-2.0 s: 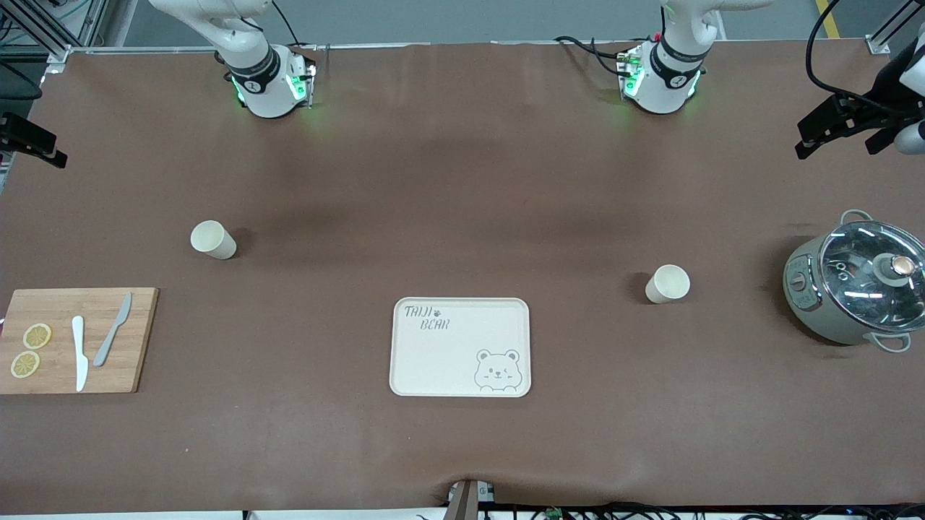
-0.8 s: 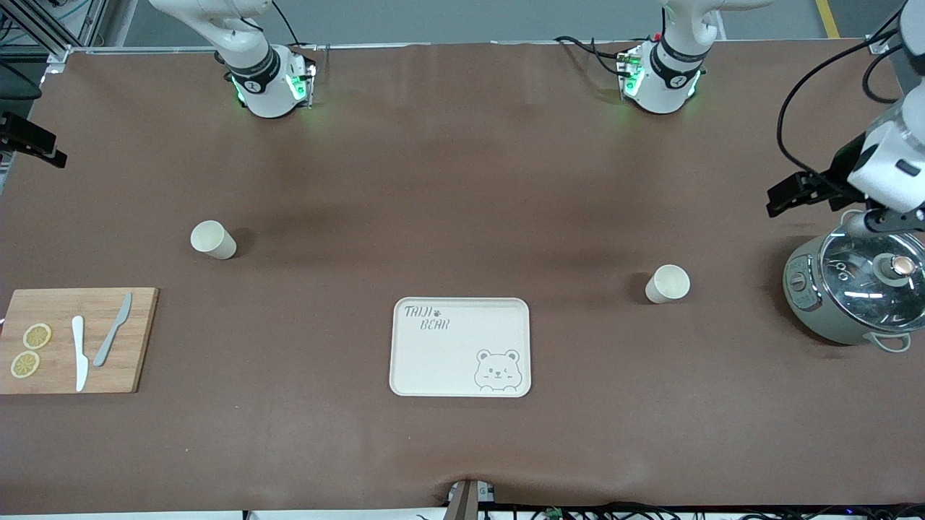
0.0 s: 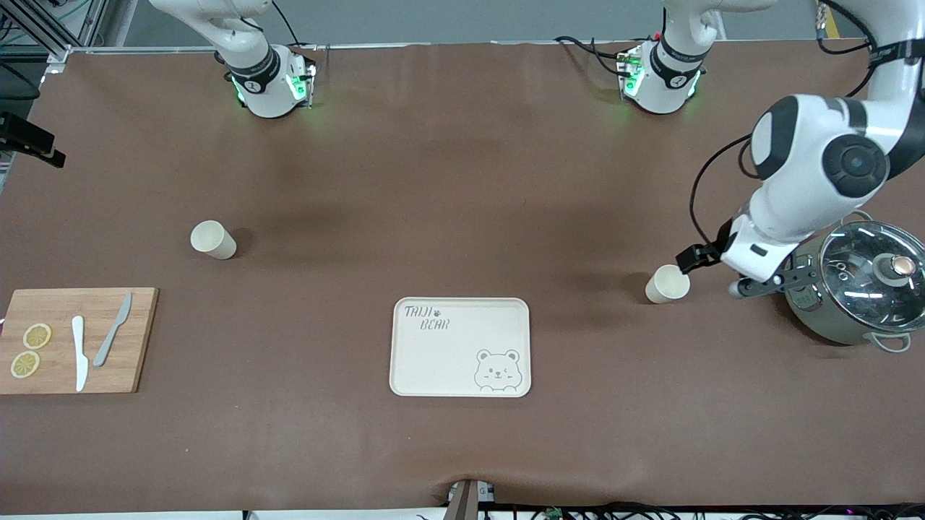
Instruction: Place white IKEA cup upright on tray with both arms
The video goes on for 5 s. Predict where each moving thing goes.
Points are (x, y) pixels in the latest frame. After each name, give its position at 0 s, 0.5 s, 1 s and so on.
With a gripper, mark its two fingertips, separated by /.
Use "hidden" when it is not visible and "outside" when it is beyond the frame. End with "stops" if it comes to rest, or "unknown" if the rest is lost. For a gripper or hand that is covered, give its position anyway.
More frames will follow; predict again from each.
white cup: (668, 285) (668, 285) (668, 285) (668, 285) (668, 285) (661, 289) (637, 296) (589, 303) (522, 309) (512, 317) (504, 322)
robot's left gripper: (686, 270)/(730, 261) (676, 288)/(717, 279) (669, 286)/(707, 277) (666, 288)/(695, 280) (675, 286)/(678, 285) (670, 291)/(671, 291) (654, 302)/(656, 302) (600, 297)/(602, 297) (532, 311)/(534, 311) (516, 318)/(518, 318) (513, 324)/(521, 322)

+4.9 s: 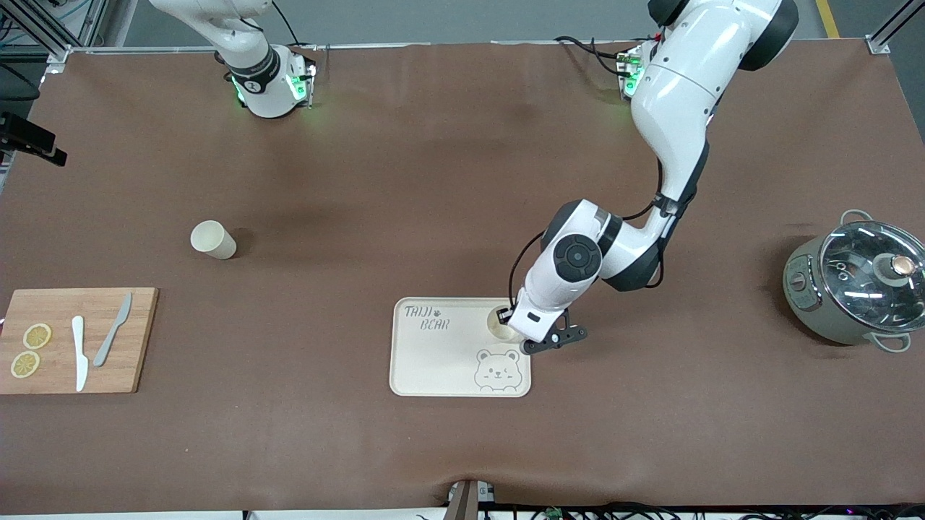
white cup: (212, 240) (212, 240) (212, 240) (212, 240) (212, 240) (212, 240) (216, 242) (226, 250) (249, 263) (338, 301) (392, 317)
robot's left gripper: (515, 322)/(519, 321) (505, 333)/(536, 324) (533, 338)/(574, 325) (631, 316)/(678, 302) (743, 285)/(794, 268) (804, 238)/(861, 222) (812, 211)/(871, 197) (800, 188)/(860, 176) (773, 174)/(834, 167) (777, 174)/(840, 169) (782, 174)/(845, 170)
robot's right gripper: (3, 160)/(63, 161) (32, 185)/(88, 185) (65, 216)/(115, 217) (111, 233)/(153, 235) (144, 231)/(183, 233) (174, 228)/(206, 230) (195, 229)/(198, 229) (197, 225)/(198, 225) (230, 253)/(231, 253) (325, 290)/(326, 291) (387, 302)/(387, 303)

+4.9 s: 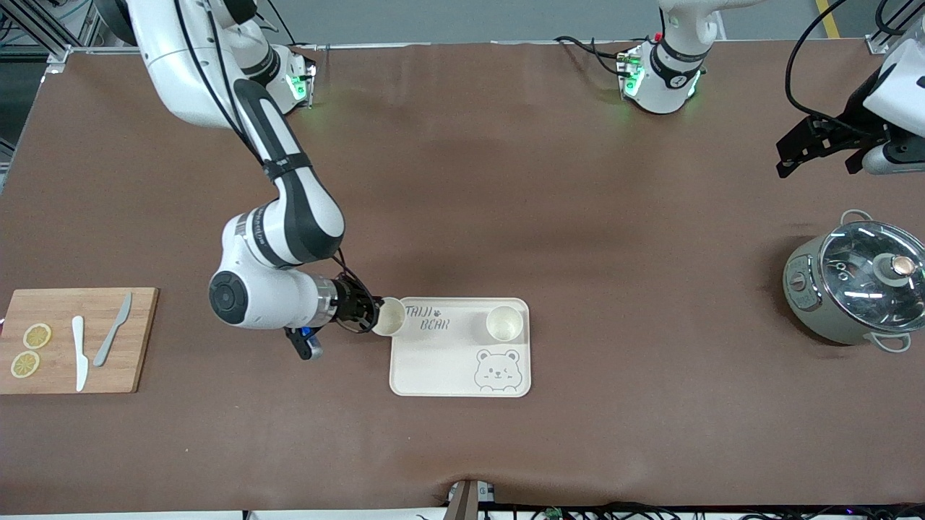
white cup: (387, 316) (418, 319) stops
robot's right gripper: (380, 301)/(380, 302) (412, 305)/(412, 306) (408, 300)/(415, 312) (382, 283)/(409, 313) (286, 281)/(320, 311) (185, 263)/(226, 289) (66, 233)/(113, 245) (18, 156)/(76, 162) (23, 165)/(83, 172) stops

